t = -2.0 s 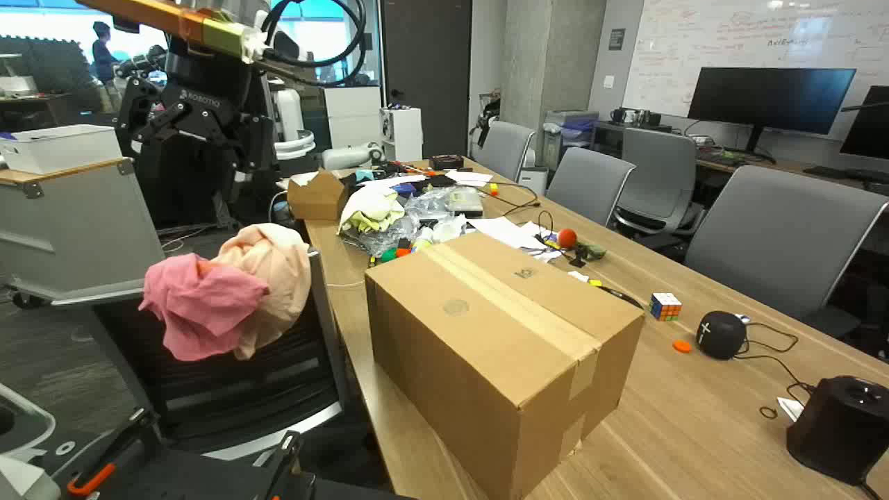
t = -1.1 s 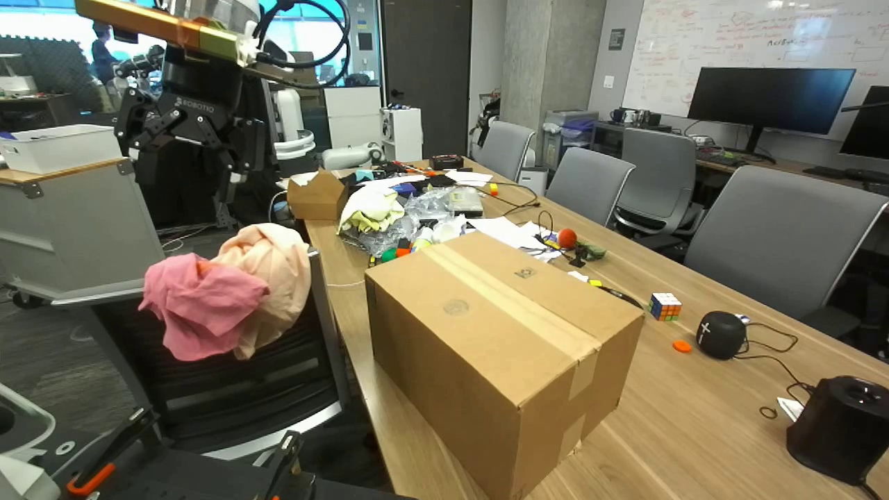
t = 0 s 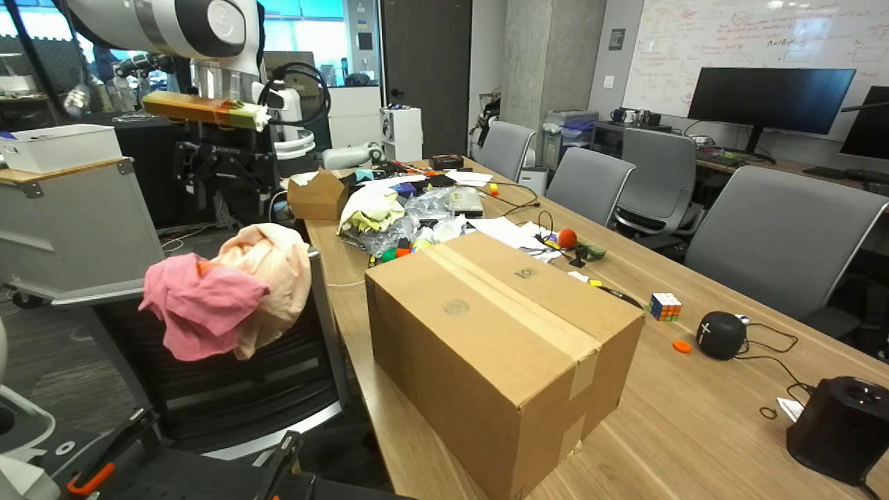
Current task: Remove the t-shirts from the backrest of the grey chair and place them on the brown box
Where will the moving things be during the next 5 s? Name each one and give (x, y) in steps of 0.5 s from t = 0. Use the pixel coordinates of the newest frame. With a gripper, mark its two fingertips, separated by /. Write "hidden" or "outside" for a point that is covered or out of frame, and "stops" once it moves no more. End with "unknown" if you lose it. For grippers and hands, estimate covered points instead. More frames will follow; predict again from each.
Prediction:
peach t-shirt: (261, 287) (261, 287) (261, 288) (263, 289) (263, 290) (267, 287) (277, 265) (290, 231) (313, 207) (356, 185) (417, 176)
pink t-shirt: (201, 304) (201, 304) (201, 304) (201, 304) (202, 304) (207, 301) (219, 290) (220, 290) (217, 299) stops
gripper: (257, 213)/(202, 208) (257, 233)/(208, 229) (258, 241)/(211, 239) (270, 247)/(227, 246) (268, 252)/(248, 251) (263, 248)/(257, 248) (265, 216)/(259, 215) (280, 178)/(274, 178) (302, 157)/(297, 156) (356, 129)/(352, 127) (422, 125)/(419, 122)

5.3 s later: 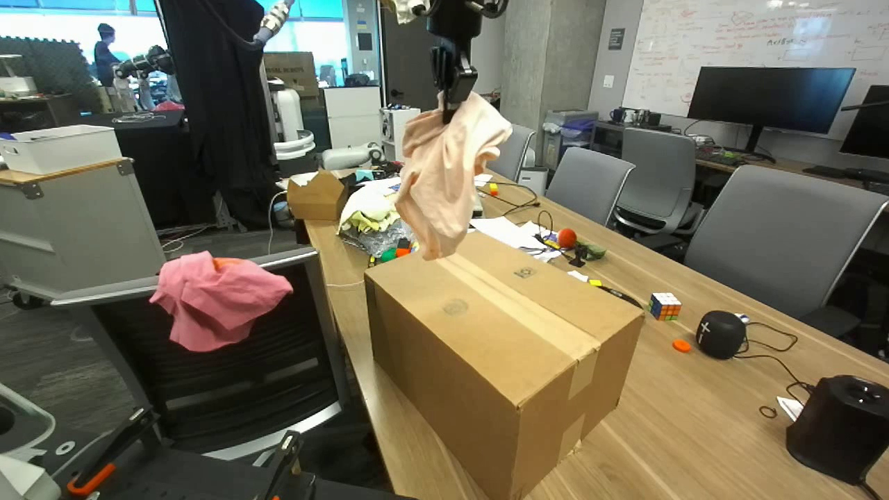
peach t-shirt: (449, 171) (470, 222) (490, 272) (493, 279) stops
gripper: (448, 123)/(445, 121) (486, 101)/(485, 97) (475, 129)/(470, 110) (395, 159)/(381, 139) (302, 188)/(280, 172) (247, 218)/(210, 209) (225, 238)/(175, 236) (229, 246)/(180, 243) (235, 261)/(188, 258) (235, 271)/(190, 268) (233, 272)/(193, 269)

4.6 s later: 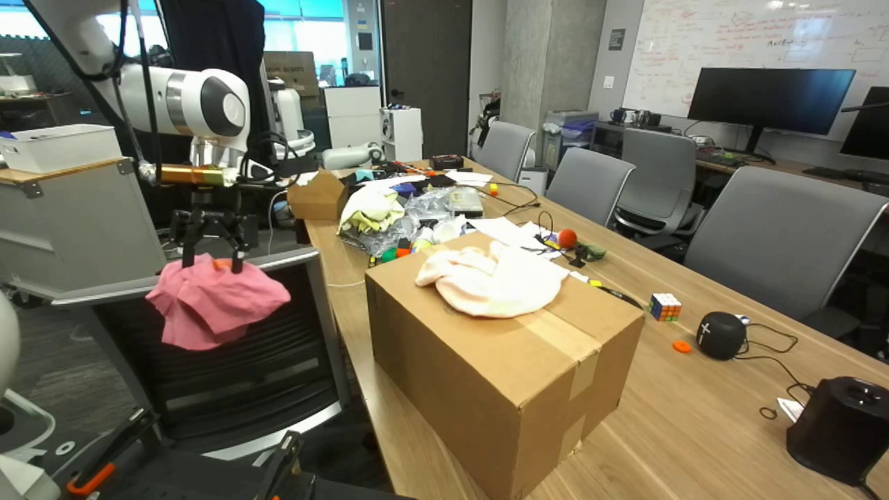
pink t-shirt: (214, 300) (210, 300) (208, 298) (213, 287) (232, 255) (255, 219) (295, 185) (348, 156) (402, 139) (447, 135) (457, 227)
gripper: (236, 271)/(190, 268) (230, 271)/(196, 269) (214, 269)/(206, 268) (214, 267)/(210, 267) (235, 236)/(230, 235) (251, 183)/(248, 183) (289, 147)/(286, 146) (345, 116)/(342, 115) (402, 97)/(400, 96) (452, 79)/(451, 77) (471, 80)/(467, 68)

